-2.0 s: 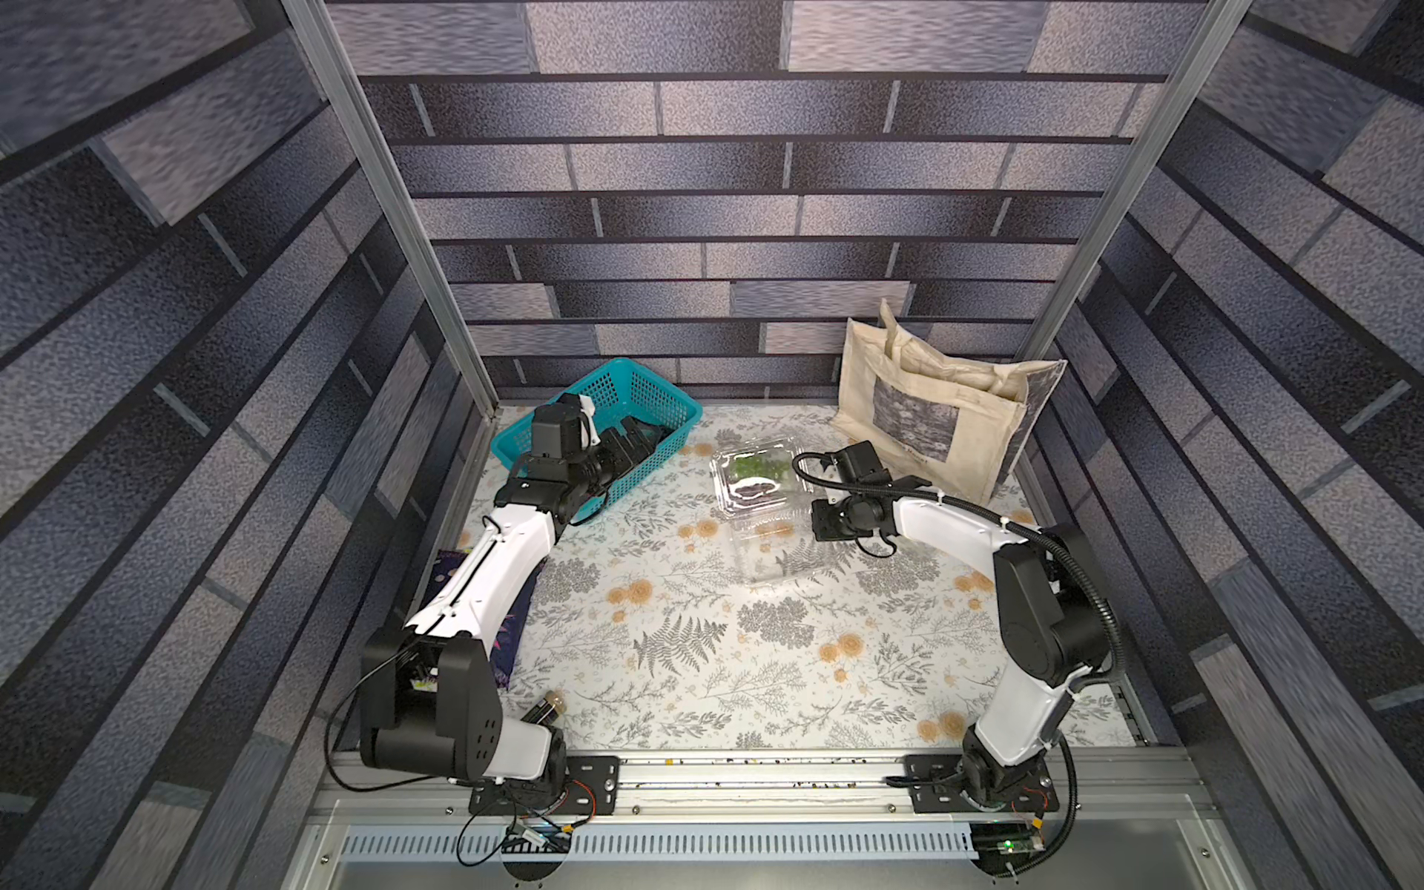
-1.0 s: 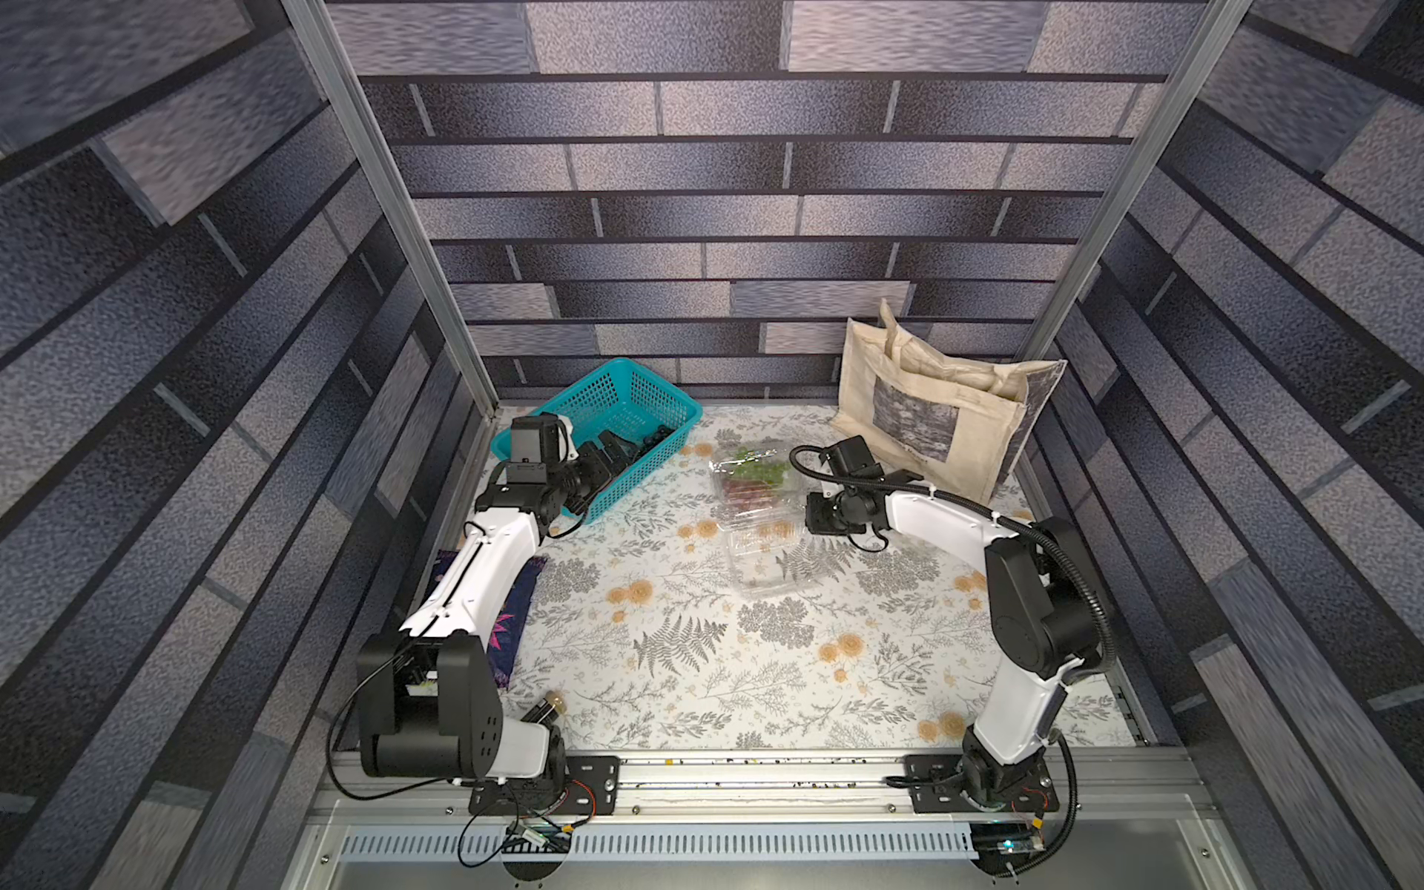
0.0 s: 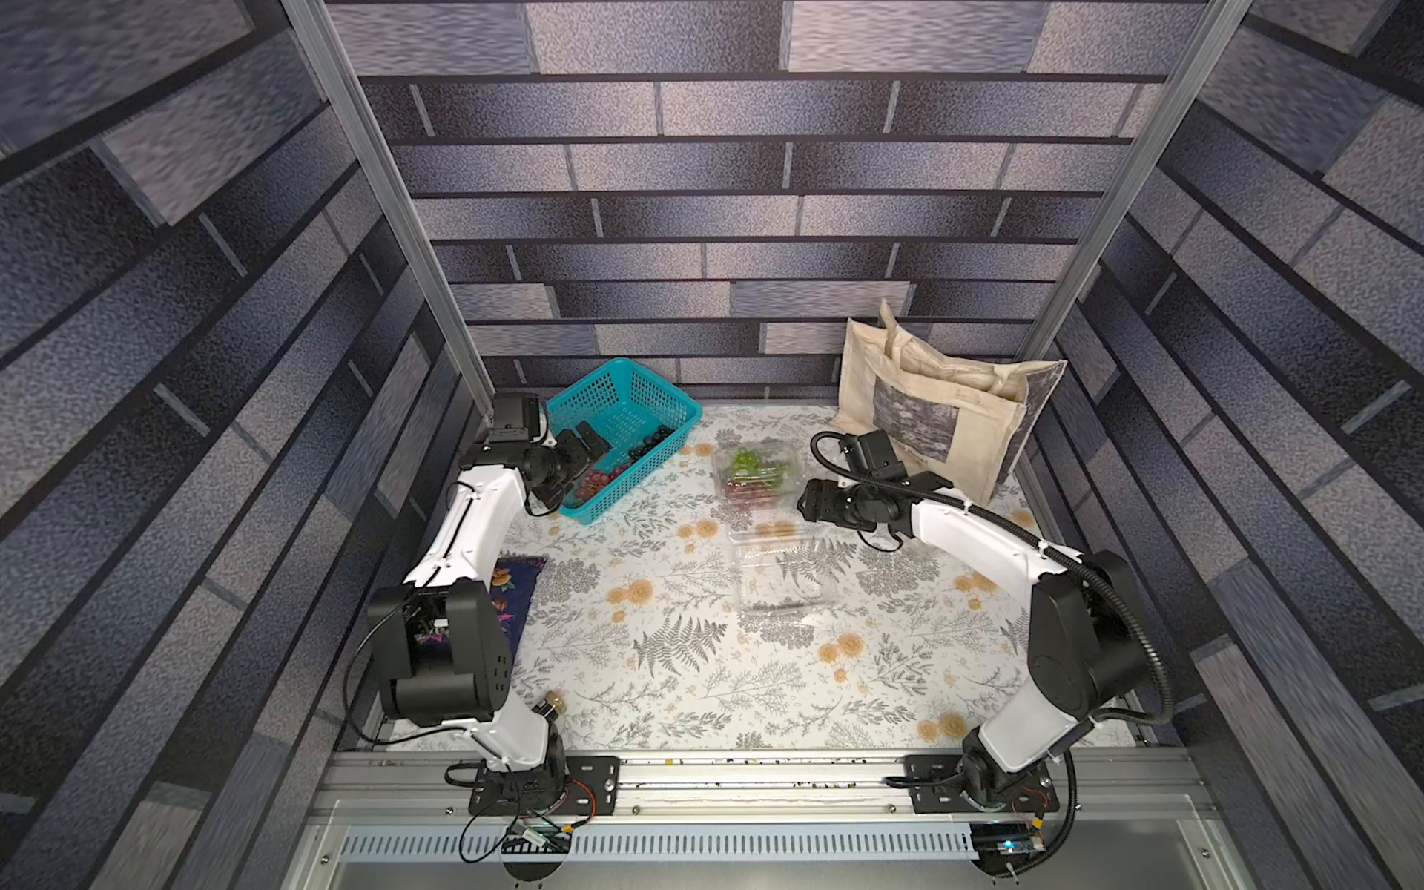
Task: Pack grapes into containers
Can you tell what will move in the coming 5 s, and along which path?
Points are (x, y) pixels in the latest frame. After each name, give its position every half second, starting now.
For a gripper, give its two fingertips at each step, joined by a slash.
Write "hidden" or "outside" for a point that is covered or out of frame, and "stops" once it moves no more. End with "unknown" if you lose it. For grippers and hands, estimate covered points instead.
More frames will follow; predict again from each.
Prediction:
red grape bunch: (592, 481) (592, 481) (592, 481) (592, 481) (592, 480) (593, 478) (597, 473) (604, 465) (610, 458) (610, 458) (623, 445)
robot's left gripper: (571, 483)/(607, 447) (570, 489)/(607, 454) (589, 482)/(627, 452) (591, 468)/(630, 439) (571, 490)/(616, 464) (581, 497)/(625, 474) (603, 483)/(641, 454) (610, 463)/(644, 432) (594, 453)/(627, 422) (578, 459)/(617, 429) (598, 481)/(635, 453)
robot's right gripper: (800, 504)/(838, 512) (783, 480)/(829, 488) (778, 480)/(824, 488) stops

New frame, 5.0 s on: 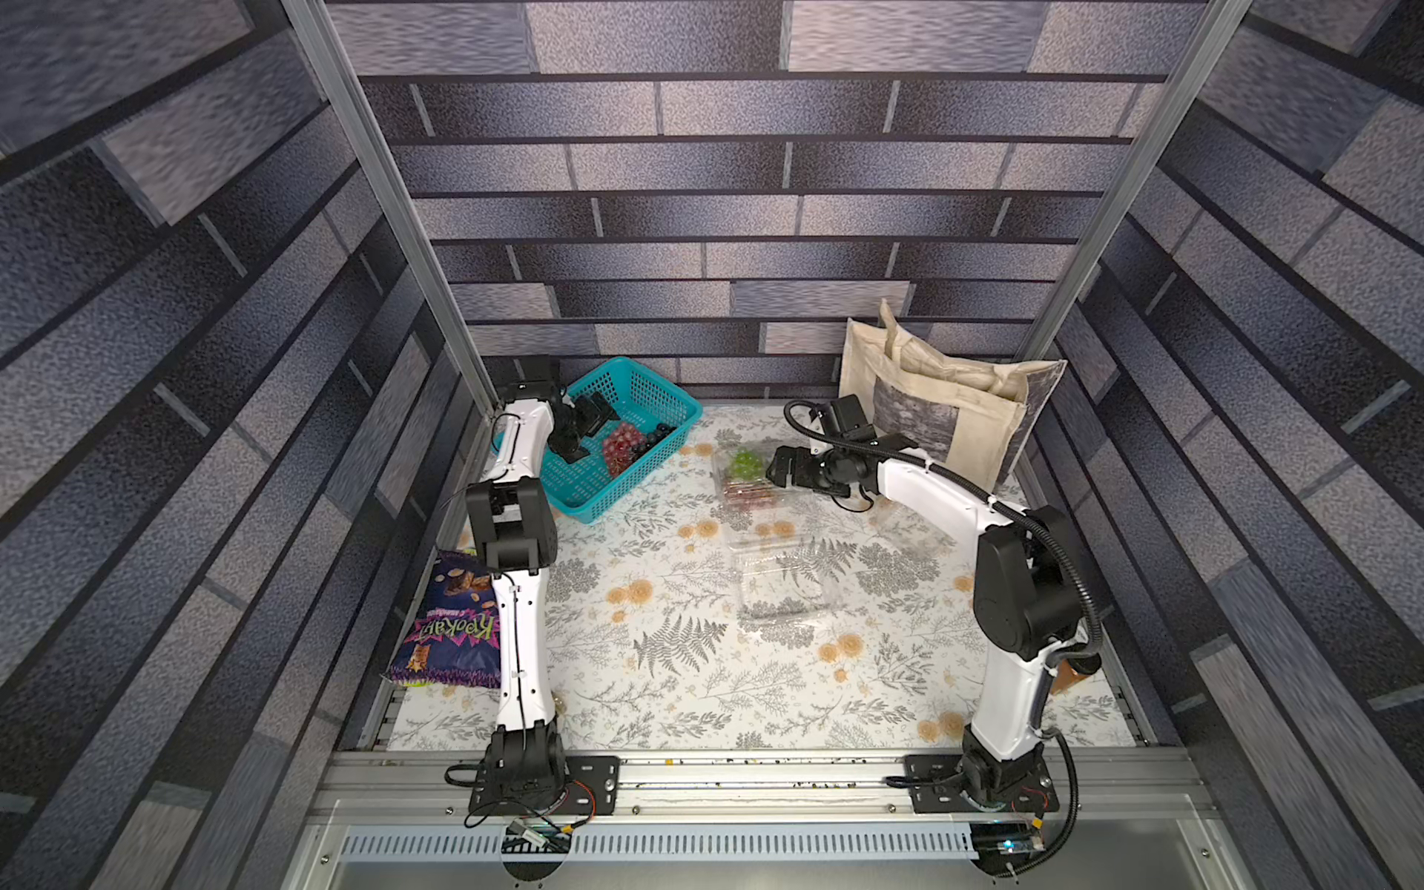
red grape bunch: (623, 445) (623, 447) (620, 448) (618, 450) (613, 450) (609, 451) (605, 452) (605, 452) (605, 452) (587, 456) (567, 463)
robot's left gripper: (598, 481)/(635, 453) (610, 450)/(639, 417) (593, 446)/(621, 413) (604, 455)/(644, 430) (576, 463)/(621, 448) (559, 472)/(606, 461) (519, 464)/(566, 452) (583, 449)/(629, 436) (564, 462)/(609, 448) (536, 467)/(582, 453) (525, 455)/(572, 439)

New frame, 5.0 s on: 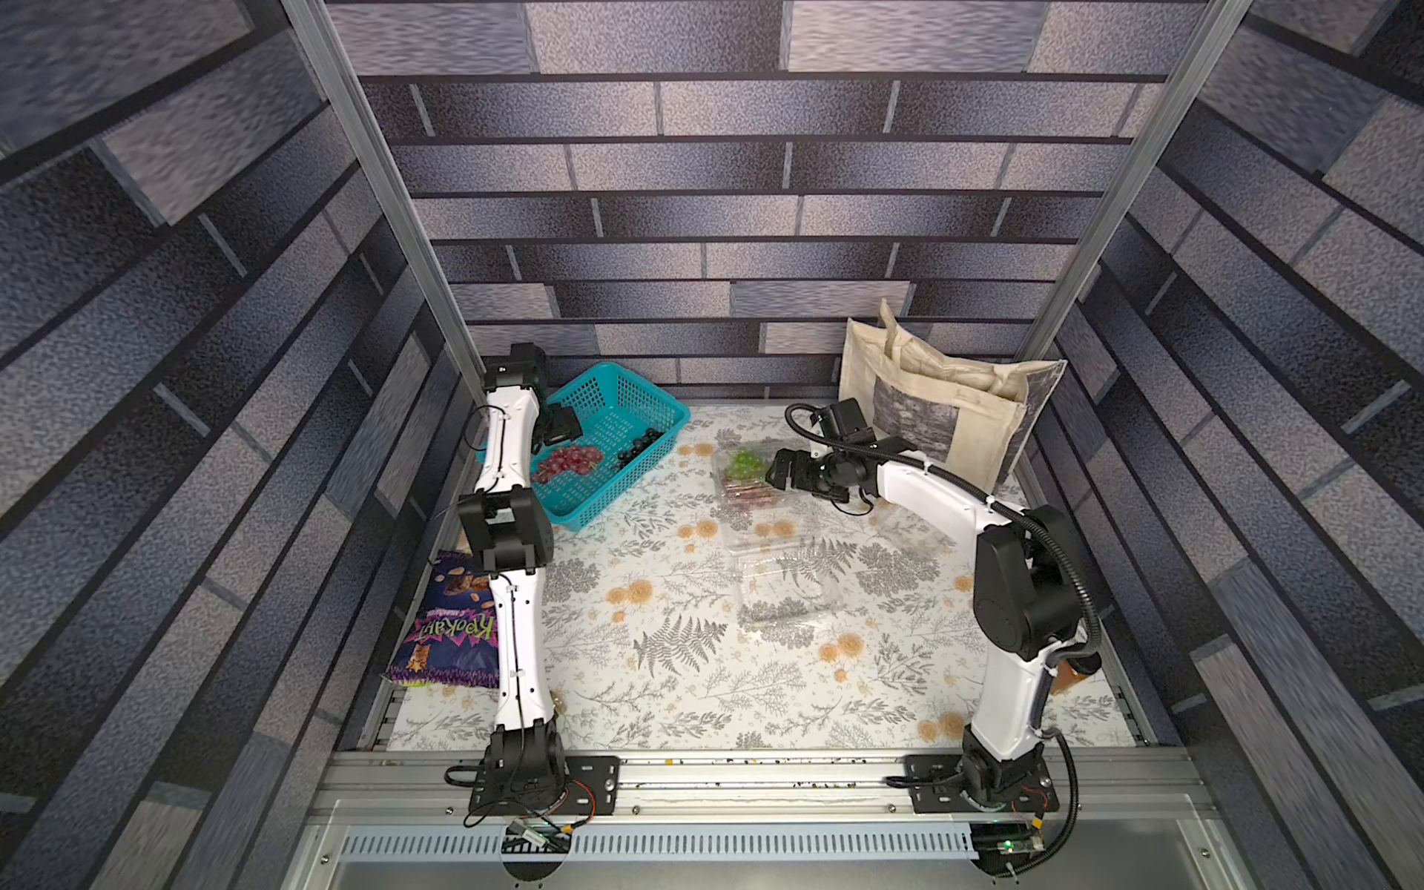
robot's left gripper: (525, 455)/(572, 439) (589, 465)/(629, 439) (590, 469)/(620, 442) (595, 478)/(616, 457) (595, 468)/(608, 456) (597, 462)/(604, 456) (604, 462)/(606, 461) (606, 434)/(608, 432) (599, 458)/(616, 445) (592, 452)/(606, 440) (593, 452)/(603, 442)

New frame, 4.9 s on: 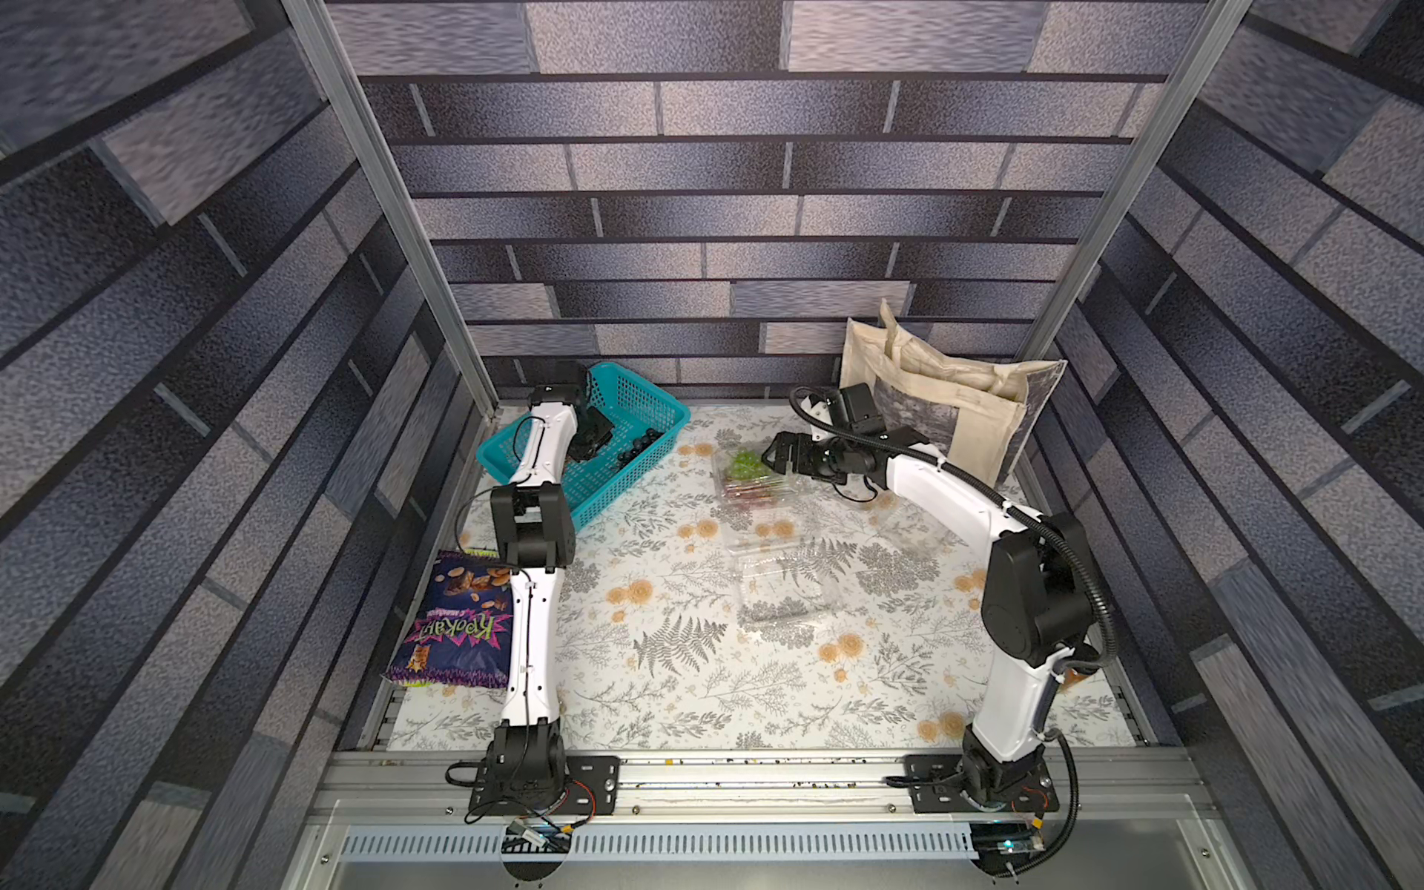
robot's left gripper: (593, 453)/(603, 443) (593, 449)/(609, 433) (577, 444)/(598, 431) (581, 444)/(600, 429) (595, 449)/(606, 427) (597, 429)/(600, 409) (590, 443)/(593, 423) (585, 450)/(588, 432) (587, 451)/(590, 436) (585, 454)/(587, 441) (583, 456)/(584, 446)
robot's right gripper: (765, 457)/(807, 466) (765, 464)/(806, 473) (765, 466)/(807, 476) (765, 467)/(806, 476) (767, 474)/(808, 483) (771, 477)/(812, 487) (776, 475)/(816, 485) (782, 474)/(822, 485) (773, 455)/(811, 460) (748, 429)/(783, 426) (745, 427)/(780, 422)

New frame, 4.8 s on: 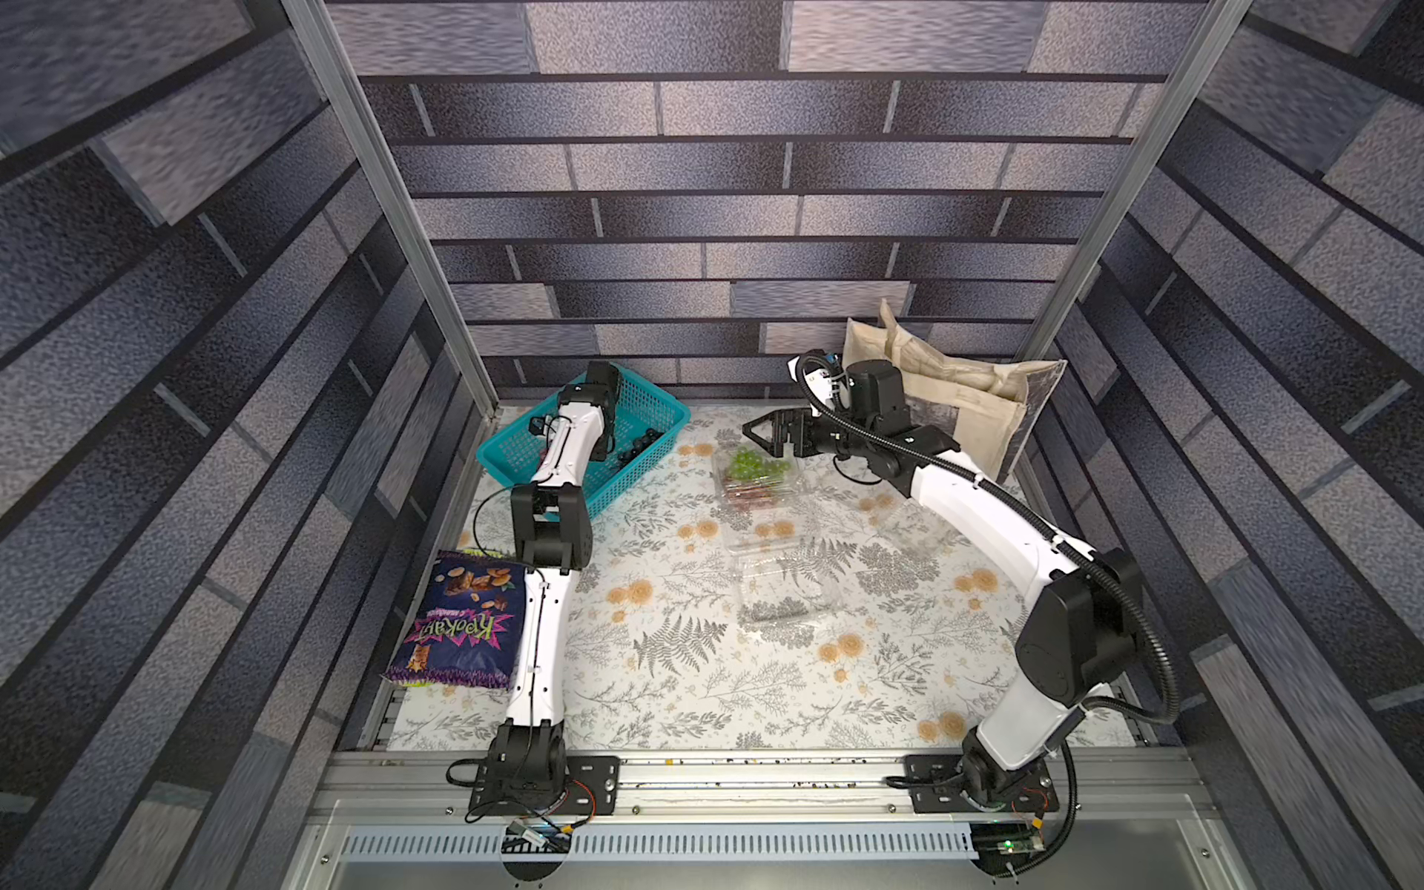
red grape bunch: hidden hidden hidden (550, 452) (564, 443) (582, 432) (592, 397) (659, 380) (744, 440) (784, 518) (786, 546)
robot's left gripper: (583, 454)/(585, 442) (583, 456)/(584, 447) (581, 455)/(584, 439) (577, 449)/(577, 448) (588, 434)/(588, 433) (599, 402)/(600, 401) (607, 373)/(608, 371) (669, 350)/(670, 349) (772, 412)/(774, 411) (790, 521)/(791, 521) (799, 547)/(801, 546)
robot's right gripper: (746, 428)/(780, 424) (745, 426)/(780, 421) (745, 428)/(780, 423) (746, 433)/(780, 427) (748, 435)/(782, 429) (752, 432)/(786, 426) (757, 448)/(795, 448) (790, 494)/(835, 499) (824, 530)/(873, 537) (837, 562)/(887, 570) (838, 570)/(888, 579)

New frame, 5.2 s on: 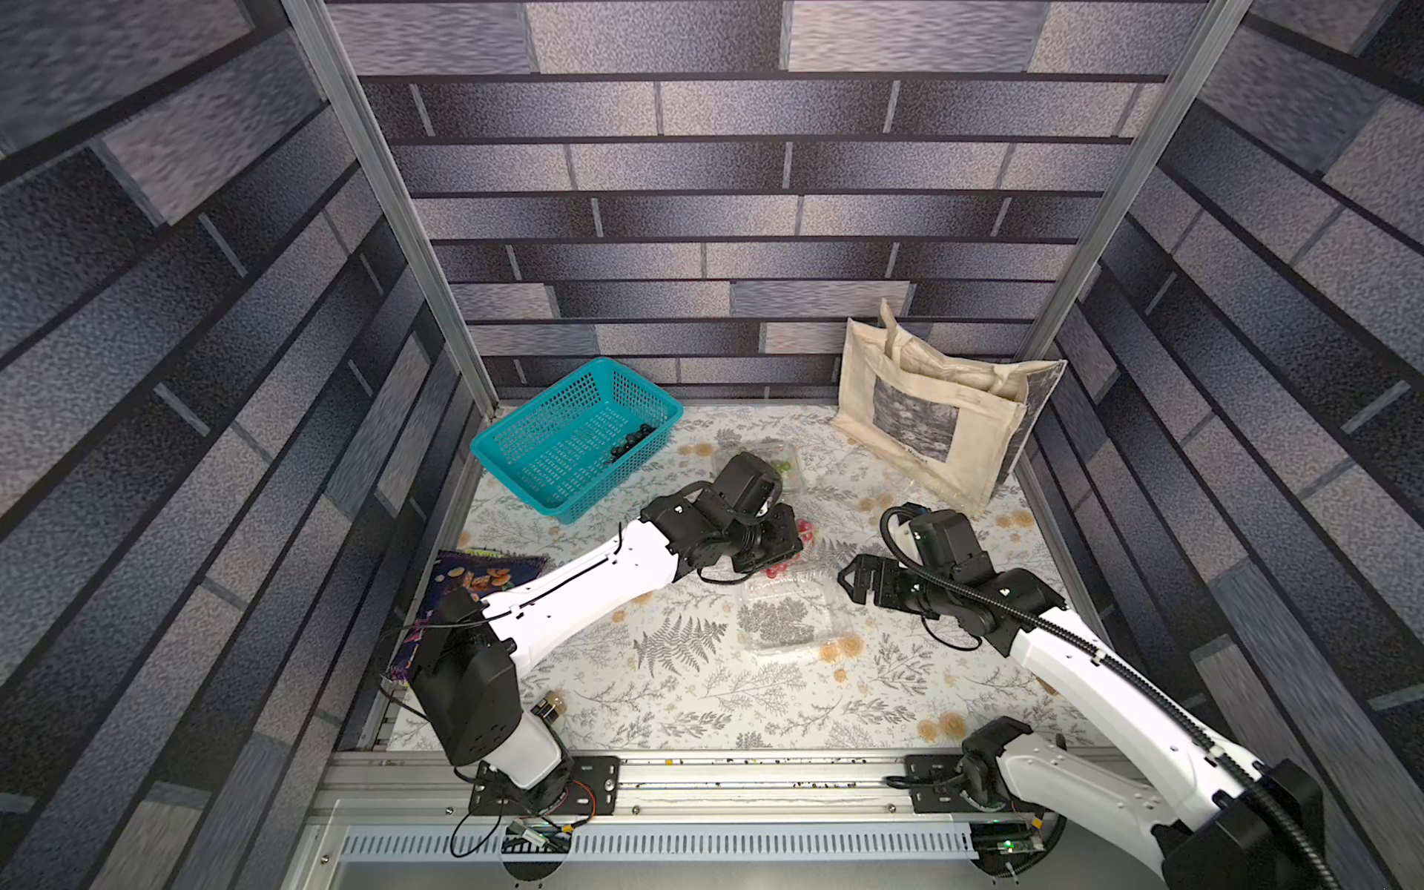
red grape bunch: (785, 550) (778, 594) (769, 601) (768, 601) (768, 603) (767, 603) (765, 603) (765, 603) (758, 607) (746, 604) (735, 601)
clear clamshell container: (783, 612) (783, 612) (771, 605) (768, 603) (768, 603) (767, 603) (765, 603) (765, 603) (762, 603) (752, 599) (742, 595)
robot's left gripper: (800, 548)/(802, 547) (794, 595)/(796, 595) (798, 602)/(800, 602) (793, 588)/(810, 579) (747, 525)/(789, 496) (671, 565)/(708, 531) (691, 553)/(726, 522) (708, 558)/(742, 529) stops
robot's right gripper: (839, 578)/(889, 587) (839, 578)/(888, 588) (843, 588)/(892, 598) (843, 588)/(893, 599) (832, 588)/(882, 597) (797, 587)/(846, 592) (787, 587)/(836, 589) (772, 580)/(818, 580) (757, 591)/(803, 586) (743, 587)/(788, 577) (736, 583)/(780, 572)

